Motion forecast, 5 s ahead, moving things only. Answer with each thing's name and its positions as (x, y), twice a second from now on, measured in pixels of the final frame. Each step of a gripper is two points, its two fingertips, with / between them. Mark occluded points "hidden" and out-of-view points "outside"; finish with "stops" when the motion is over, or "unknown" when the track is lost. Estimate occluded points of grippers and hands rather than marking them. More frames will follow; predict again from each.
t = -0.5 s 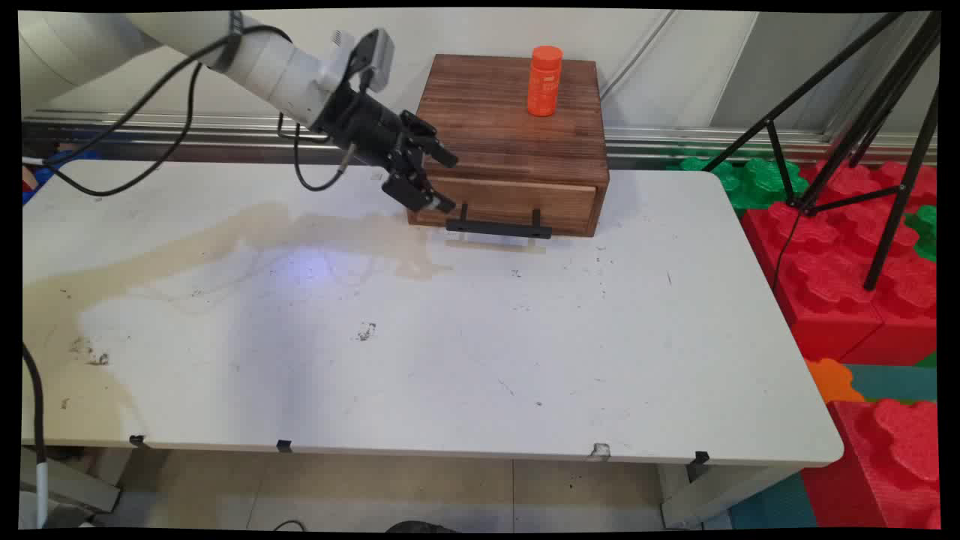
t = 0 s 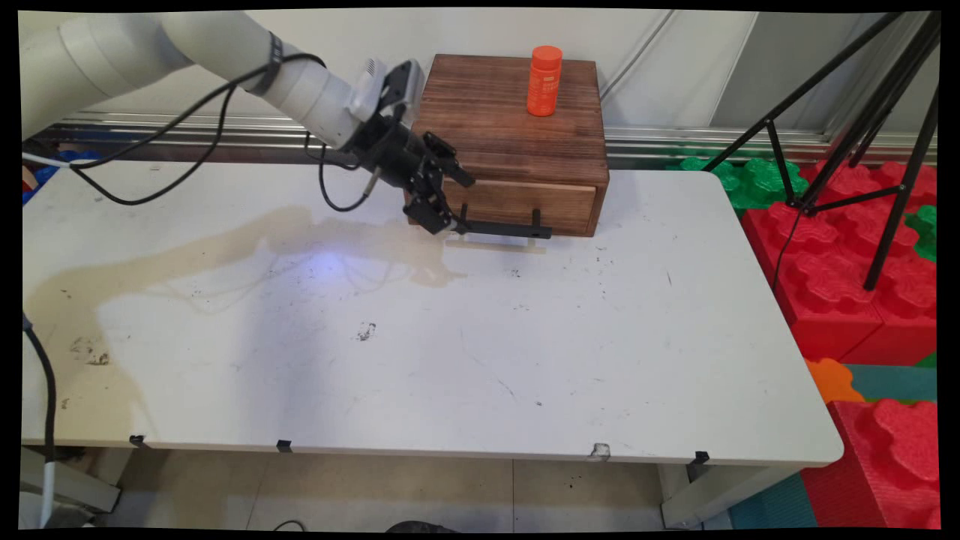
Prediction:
wooden drawer with black handle: (507, 156) (507, 156) (507, 156) (507, 156) (506, 162) (506, 168) (506, 176) (505, 187) (504, 200) (504, 213) (502, 230)
black two-finger gripper: (473, 183)/(465, 229) (482, 196)/(474, 242) (492, 209)/(483, 254) (501, 220)/(492, 266) (503, 230)/(494, 276) (505, 240)/(496, 286) (507, 252)/(496, 299) (509, 267)/(495, 315) (510, 283)/(497, 333) (511, 300)/(496, 353) (510, 321)/(493, 378)

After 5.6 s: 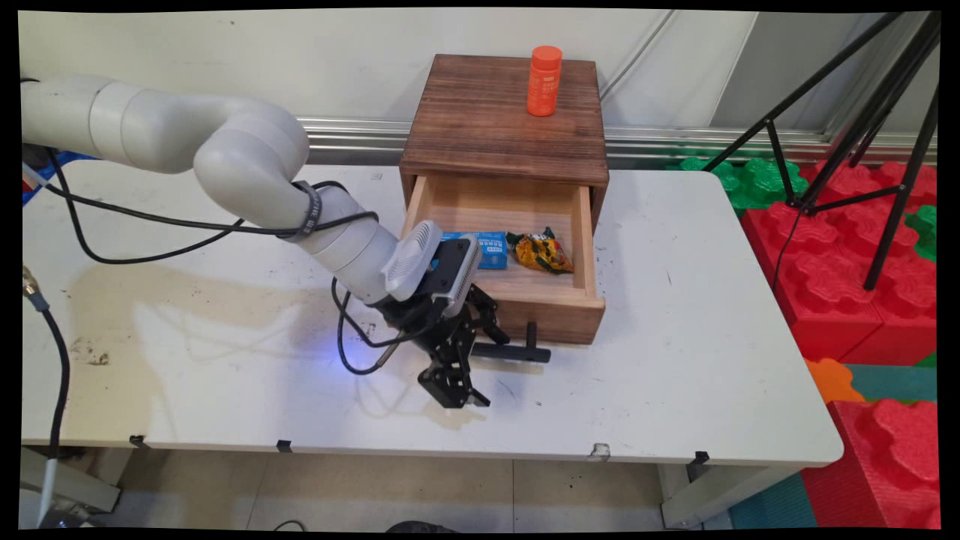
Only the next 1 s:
wooden drawer with black handle: (501, 246) (500, 260) (499, 267)
black two-finger gripper: (507, 343)/(487, 403) (505, 361)/(484, 424) (503, 371)/(481, 437)

